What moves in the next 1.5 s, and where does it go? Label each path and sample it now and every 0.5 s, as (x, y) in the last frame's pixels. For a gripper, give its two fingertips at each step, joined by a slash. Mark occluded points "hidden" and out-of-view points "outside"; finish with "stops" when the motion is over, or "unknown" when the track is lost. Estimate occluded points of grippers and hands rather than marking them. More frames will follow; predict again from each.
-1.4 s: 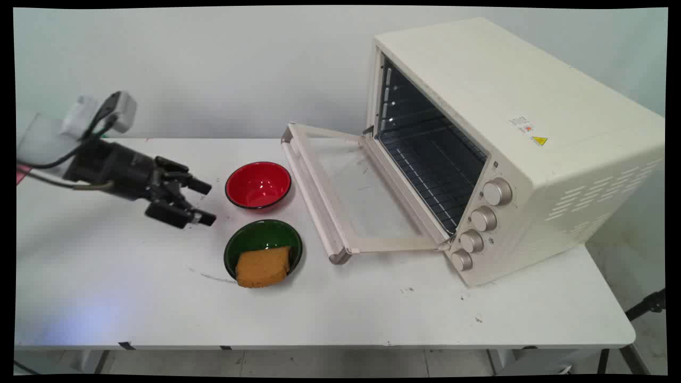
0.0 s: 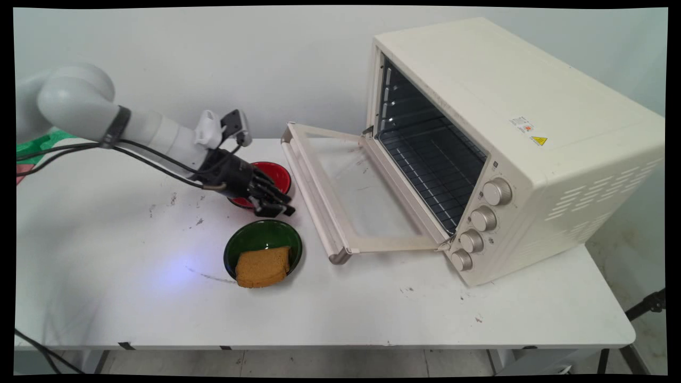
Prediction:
glass oven door with handle: (359, 191) (359, 191) (366, 181) (383, 162)
black robot gripper: (294, 212)/(289, 200) (304, 203)/(302, 198) (317, 181)/(315, 175) (339, 141)/(337, 136)

